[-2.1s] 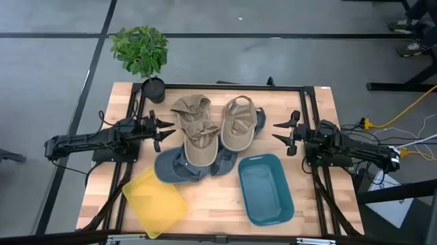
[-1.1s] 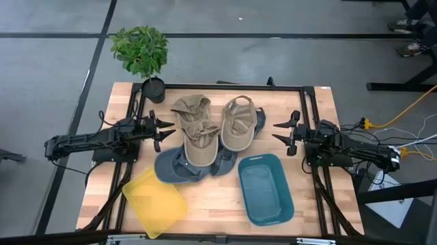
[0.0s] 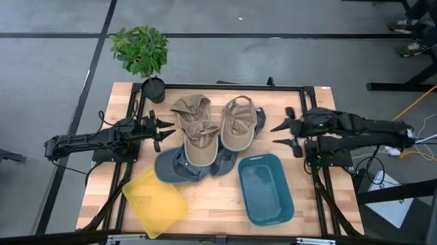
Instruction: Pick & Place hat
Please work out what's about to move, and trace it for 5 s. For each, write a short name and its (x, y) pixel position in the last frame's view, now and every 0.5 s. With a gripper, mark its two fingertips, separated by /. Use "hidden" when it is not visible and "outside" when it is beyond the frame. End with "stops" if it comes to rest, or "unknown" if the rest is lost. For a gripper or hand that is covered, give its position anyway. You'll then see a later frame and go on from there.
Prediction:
tan baseball cap: (239, 124) (239, 124) (239, 124) (239, 123) (240, 121) (239, 118) (238, 110) (235, 104) (221, 161) stops
robot's right gripper: (271, 142)/(269, 133) (244, 166)/(241, 156) (229, 185)/(225, 176) (222, 152)/(224, 144) (226, 144)/(229, 136) (232, 136)/(232, 136) (233, 131)/(233, 130) (234, 115)/(234, 115) (226, 126)/(226, 126) (223, 149)/(223, 148) (222, 178)/(222, 177)

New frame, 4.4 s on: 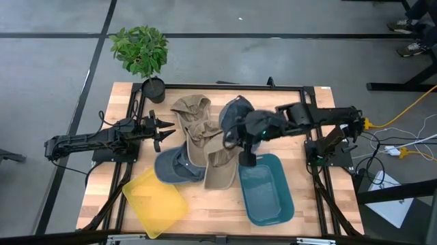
tan baseball cap: (221, 161) (223, 159) (223, 159) (223, 158) (222, 157) (221, 156) (220, 154) (216, 159) (212, 126) (208, 114) (202, 155)
blue baseball cap: (181, 165) (181, 165) (181, 165) (181, 165) (181, 165) (181, 165) (176, 158) (173, 154) stops
robot's left gripper: (175, 125)/(176, 130) (175, 125)/(176, 130) (175, 125)/(176, 130) (175, 125)/(176, 130) (175, 125)/(176, 130) (175, 125)/(176, 130) (175, 125)/(176, 130) (175, 125)/(176, 130) (175, 125)/(176, 130) (175, 125)/(176, 130) (174, 135)/(172, 141)
robot's right gripper: (225, 141)/(225, 141) (224, 176)/(224, 174) (224, 178)/(223, 177) (217, 172)/(216, 168) (211, 174)/(204, 168) (211, 174)/(202, 171) (206, 165)/(205, 165) (206, 159)/(205, 159) (216, 125)/(216, 124) (215, 110)/(215, 110) (202, 149)/(202, 149)

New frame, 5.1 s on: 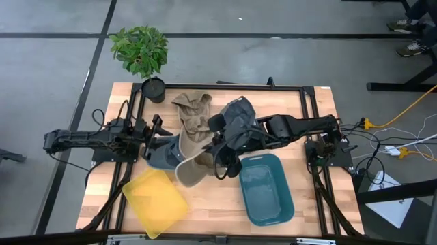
tan baseball cap: (200, 165) (197, 172) (192, 174) (190, 175) (190, 174) (190, 172) (197, 165) (202, 155) (198, 142) stops
robot's left gripper: (174, 136)/(172, 142) (180, 138)/(175, 147) (183, 145)/(175, 151) (193, 154)/(186, 159) (194, 162)/(186, 167) (192, 161)/(191, 162) (194, 159)/(194, 160) (194, 146)/(194, 146) (196, 140)/(195, 141) (201, 141)/(200, 142) (207, 152)/(207, 154)
robot's right gripper: (203, 149)/(203, 148) (200, 162)/(199, 161) (195, 168)/(195, 167) (194, 169)/(194, 168) (194, 168)/(194, 168) (195, 168)/(194, 168) (204, 162)/(200, 155) (221, 166)/(215, 153) (204, 155)/(202, 142) (211, 148)/(211, 135) (208, 156)/(206, 143)

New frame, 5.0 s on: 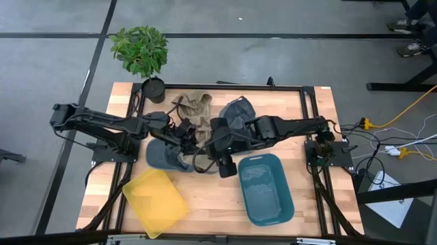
tan baseball cap: (200, 143) (201, 139) (201, 134) (201, 128) (203, 130) (213, 146) (238, 166) (240, 174) (241, 167) (262, 165) (264, 174)
robot's left gripper: (207, 152)/(206, 153) (209, 134)/(209, 136) (208, 127)/(208, 129) (207, 126)/(207, 127) (208, 127)/(207, 131) (202, 131)/(198, 142) (201, 141)/(198, 152) (197, 150)/(194, 161) (193, 150)/(189, 161) stops
robot's right gripper: (208, 156)/(206, 143) (212, 142)/(214, 129) (207, 134)/(210, 121) (199, 131)/(202, 120) (208, 129)/(208, 128) (222, 142)/(222, 141) (237, 163)/(238, 162) (240, 169)/(240, 169) (244, 161)/(244, 160) (267, 155)/(268, 155) (267, 166)/(267, 166)

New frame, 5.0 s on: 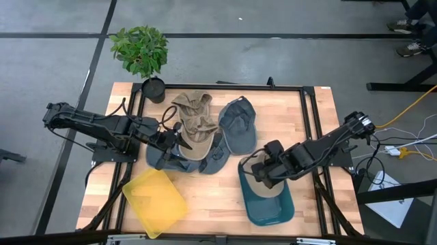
tan baseball cap: (264, 174) (264, 177) (264, 178) (263, 180) stops
robot's left gripper: (192, 150)/(188, 160) (192, 150)/(188, 161) (192, 150)/(188, 161) (192, 150)/(188, 160) (194, 143)/(192, 153) (195, 130)/(196, 139) (199, 144)/(199, 152) (202, 150)/(202, 159) (205, 152)/(205, 163) (205, 150)/(207, 161) (200, 144)/(202, 152)
robot's right gripper: (267, 166)/(267, 166) (266, 170)/(267, 169) (265, 171)/(266, 171) (264, 173)/(271, 169) (250, 165)/(257, 155) (257, 146)/(259, 134) (252, 140)/(253, 129) (248, 145)/(251, 133) (244, 147)/(247, 136) (242, 151)/(245, 140) (241, 151)/(244, 139)

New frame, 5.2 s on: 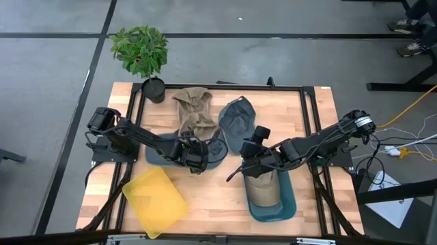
tan baseball cap: (197, 133) (203, 141) (210, 149) (212, 142) (214, 133) (218, 128) (222, 127) (223, 124) (224, 125) (223, 128) (222, 131)
robot's left gripper: (200, 147)/(200, 149) (198, 133)/(198, 133) (197, 163)/(197, 163) (199, 150)/(199, 150) (195, 134)/(195, 135) (196, 135)/(196, 135) stops
robot's right gripper: (240, 151)/(243, 139) (239, 150)/(243, 138) (239, 150)/(243, 138) (239, 150)/(243, 138) (239, 150)/(242, 138) (249, 146)/(252, 134) (246, 142)/(249, 129) (244, 141)/(248, 127) (244, 141)/(246, 127) (240, 145)/(241, 130) (231, 142)/(232, 139)

